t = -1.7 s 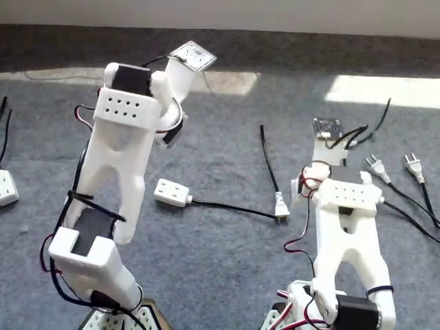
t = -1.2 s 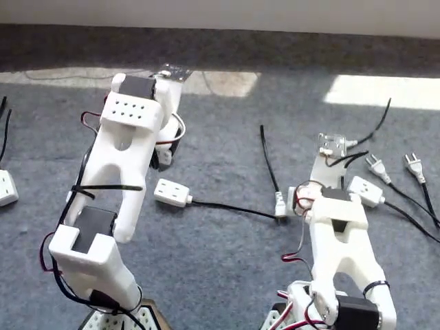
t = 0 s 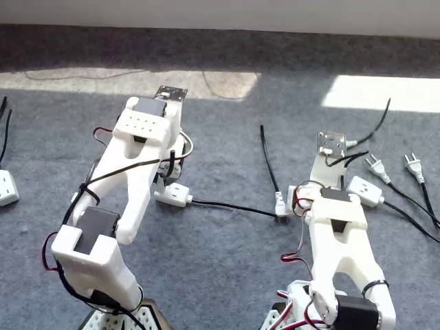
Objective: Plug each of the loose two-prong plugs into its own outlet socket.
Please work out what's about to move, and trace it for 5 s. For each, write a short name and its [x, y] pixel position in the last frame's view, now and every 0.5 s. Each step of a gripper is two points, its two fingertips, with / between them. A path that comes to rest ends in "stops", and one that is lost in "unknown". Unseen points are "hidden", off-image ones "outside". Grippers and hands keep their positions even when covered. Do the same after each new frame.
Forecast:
white outlet socket with black cord: [173, 194] [173, 194] [173, 194] [173, 194] [173, 194] [173, 194] [173, 194] hidden hidden hidden [135, 50]
white two-prong plug with black cord: [162, 184] [162, 185] [162, 188] [162, 188] [162, 188] [162, 188] [162, 183] [159, 165] [157, 168] hidden [154, 39]
left gripper: [155, 184]/[168, 186] [155, 185]/[168, 188] [156, 188]/[169, 190] [120, 153]/[144, 153] [85, 118]/[119, 115] [59, 115]/[99, 112] [58, 141]/[101, 136] [61, 150]/[105, 144] [64, 155]/[108, 151] stops
right gripper: [308, 227]/[317, 228] [308, 227]/[317, 228] [308, 227]/[317, 228] [289, 210]/[298, 209] [270, 193]/[279, 190] [228, 196]/[238, 186] [193, 218]/[200, 193] [168, 208]/[175, 187] [160, 192]/[169, 173] [146, 134]/[159, 118] [129, 60]/[146, 52]

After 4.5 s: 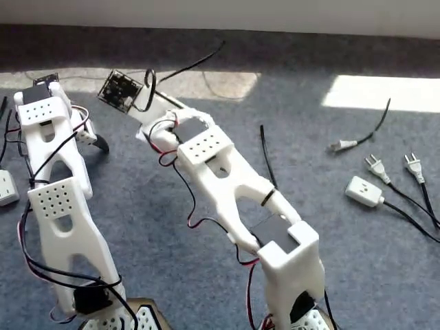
white outlet socket with black cord: hidden [135, 50] [138, 55] [125, 65] hidden hidden [115, 70] stops
white two-prong plug with black cord: hidden [154, 39] [159, 49] [143, 60] hidden hidden hidden hidden [131, 64] stops
left gripper: [64, 156]/[109, 152] [64, 156]/[109, 152] [64, 156]/[109, 152] [64, 156]/[109, 152] [64, 156]/[109, 152] [37, 137]/[79, 129] [2, 119]/[33, 106] [0, 159]/[8, 143] [0, 191]/[18, 178] [0, 199]/[26, 191] [16, 193]/[40, 186]
right gripper: [146, 134]/[159, 118] [129, 60]/[146, 52] [130, 65]/[148, 57] [120, 68]/[138, 59] [90, 43]/[110, 31] outside outside [120, 37]/[131, 31] [162, 49]/[173, 43] [163, 49]/[174, 43] [182, 43]/[193, 38]

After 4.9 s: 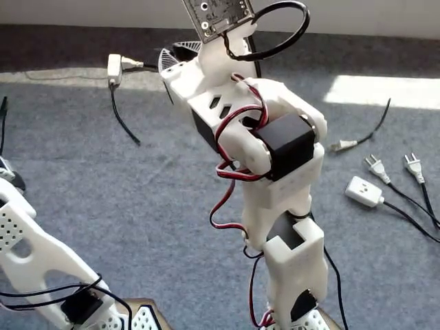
white outlet socket with black cord: hidden hidden [143, 142] [158, 148] [174, 154] [181, 156] stops
white two-prong plug with black cord: hidden hidden [280, 206] [280, 206] [280, 206] [281, 207] [283, 207] [250, 199] [136, 199] [130, 217] [129, 223]
left gripper: [0, 199]/[24, 192] [78, 166]/[105, 165] [128, 142]/[158, 144] [136, 130]/[169, 131] [145, 118]/[181, 117] [119, 113]/[158, 111] [70, 111]/[111, 108] [31, 122]/[71, 114] [0, 223]/[0, 213] [0, 233]/[15, 222] [41, 224]/[79, 214]
right gripper: [163, 49]/[174, 43] [258, 22]/[270, 19] [309, 29]/[323, 28] [294, 87]/[311, 86] [279, 145]/[300, 145] [273, 181]/[294, 180] [274, 201]/[291, 198] [242, 193]/[255, 189] [126, 197]/[137, 188] [99, 196]/[111, 182] [142, 120]/[153, 111]

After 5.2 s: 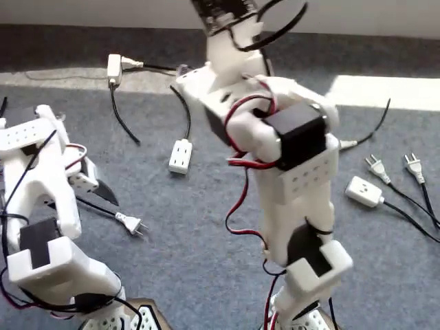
white two-prong plug with black cord: [129, 223] [130, 223] [131, 223] [132, 223] [130, 222] hidden hidden hidden [62, 176] stops
left gripper: [69, 214]/[118, 206] [88, 217]/[132, 205] [106, 219]/[147, 205] [125, 221]/[161, 205] [117, 227]/[157, 211] [101, 211]/[133, 199] [82, 190]/[104, 183] [63, 168]/[76, 167] [52, 183]/[64, 184] [50, 186]/[62, 187] [51, 185]/[62, 187]
right gripper: [177, 69]/[188, 65] [203, 103]/[214, 99] [230, 136]/[239, 132] [256, 170]/[265, 166] [256, 170]/[265, 166] [257, 172]/[266, 168] [258, 176]/[267, 171] [258, 179]/[268, 175] [258, 179]/[268, 175] [260, 185]/[269, 181] [261, 191]/[271, 187]

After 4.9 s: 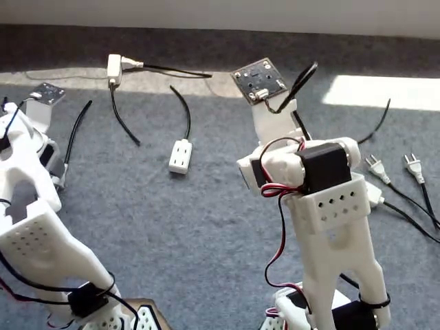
white two-prong plug with black cord: [63, 176] [63, 176] [64, 177] [67, 178] [72, 158] [81, 110] [91, 77] [133, 64] [123, 87] [127, 116] [137, 123]
left gripper: [50, 186]/[62, 188] [52, 184]/[64, 185] [54, 186]/[67, 187] [57, 189]/[71, 190] [62, 170]/[75, 172] [72, 127]/[85, 129] [85, 87]/[96, 86] [134, 71]/[142, 67] [126, 88]/[133, 80] [131, 116]/[136, 106] [143, 122]/[147, 113]
right gripper: [261, 191]/[271, 187] [261, 191]/[271, 187] [261, 191]/[271, 187] [261, 191]/[271, 187] [261, 191]/[271, 187] [261, 191]/[271, 187] [256, 180]/[265, 176] [246, 189]/[255, 184] [243, 193]/[252, 188] [240, 191]/[249, 186] [229, 186]/[237, 181]

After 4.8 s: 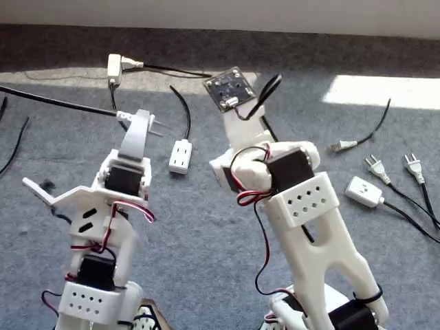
white two-prong plug with black cord: [135, 121] [140, 127] [145, 132] [152, 136] [162, 138] [180, 142] [170, 140] [163, 138] [156, 137] [159, 138] [166, 139]
left gripper: [140, 120]/[144, 111] [146, 124]/[150, 116] [152, 129]/[155, 121] [158, 132]/[161, 125] [166, 134]/[170, 127] [184, 139]/[186, 132] [173, 135]/[176, 127] [167, 132]/[169, 125] [161, 131]/[164, 123] [164, 132]/[167, 124] [170, 133]/[173, 126]
right gripper: [235, 187]/[244, 182] [219, 184]/[227, 179] [202, 182]/[211, 175] [195, 176]/[203, 170] [203, 164]/[212, 158] [216, 140]/[226, 135] [217, 157]/[226, 152] [196, 165]/[204, 159] [190, 157]/[199, 151] [195, 154]/[203, 147] [203, 151]/[212, 145]

